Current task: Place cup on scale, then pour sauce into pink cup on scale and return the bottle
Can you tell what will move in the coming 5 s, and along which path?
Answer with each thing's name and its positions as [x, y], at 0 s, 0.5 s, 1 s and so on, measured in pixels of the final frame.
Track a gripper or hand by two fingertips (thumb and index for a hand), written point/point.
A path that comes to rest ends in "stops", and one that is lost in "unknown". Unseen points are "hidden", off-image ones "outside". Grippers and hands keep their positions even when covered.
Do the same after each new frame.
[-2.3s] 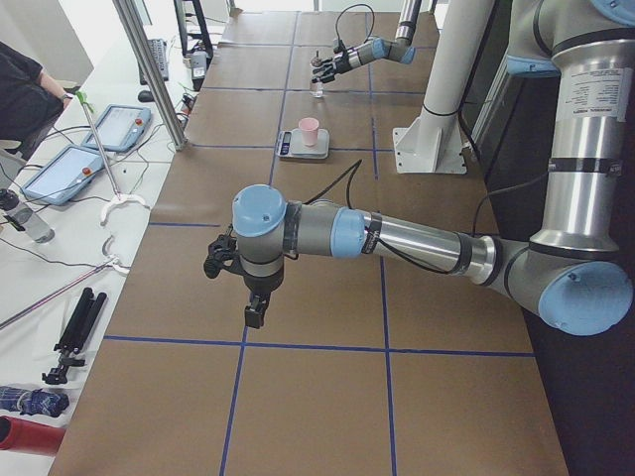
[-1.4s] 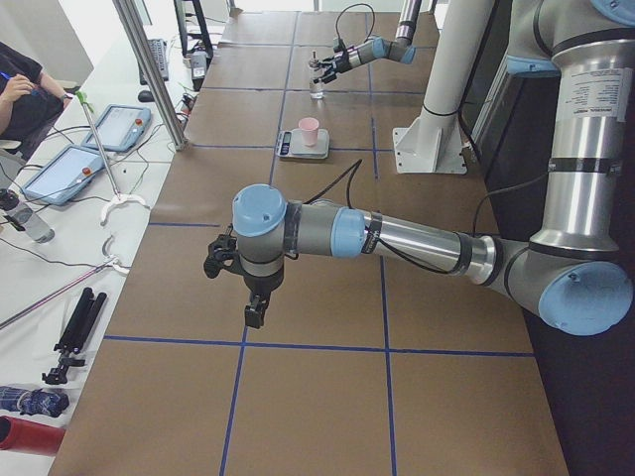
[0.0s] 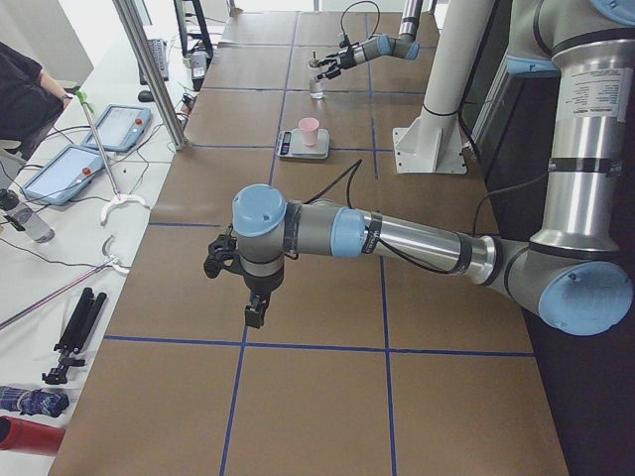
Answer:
right gripper: [311, 62]/[317, 79] [317, 64]/[322, 78] [324, 60]/[327, 72] [327, 54]/[330, 66] [323, 47]/[326, 58] [319, 40]/[322, 51] [311, 29]/[315, 39] [298, 9]/[302, 18] [293, 2]/[296, 12] outside outside
human hand on the left: outside outside outside outside outside outside [14, 67]/[20, 71] [34, 75]/[45, 82] [35, 70]/[44, 77] [34, 78]/[42, 84] [33, 90]/[40, 94]

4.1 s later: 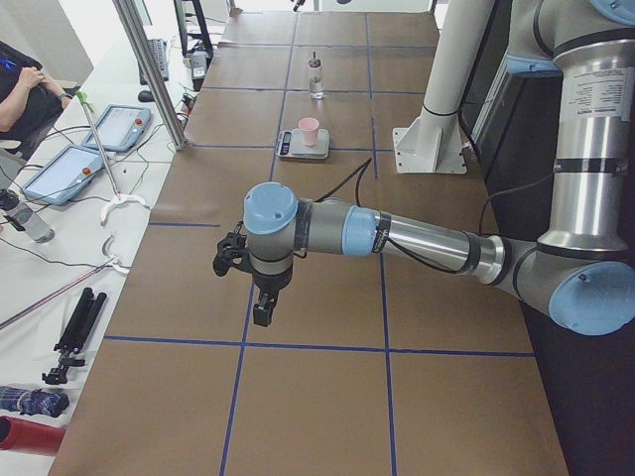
left gripper: [261, 325]/[264, 319] [263, 327]/[265, 321] [264, 329]/[266, 323] [265, 330]/[267, 324] [266, 332]/[268, 326] [267, 334]/[270, 328] [268, 336]/[271, 330] [270, 338]/[273, 332] [271, 340]/[274, 334] stops
human hand on the left: [35, 68]/[44, 75] [34, 80]/[42, 86] [33, 92]/[40, 96] [33, 93]/[40, 99] [34, 85]/[43, 96] [33, 85]/[43, 94] [30, 91]/[41, 94] [27, 96]/[38, 93] outside outside outside

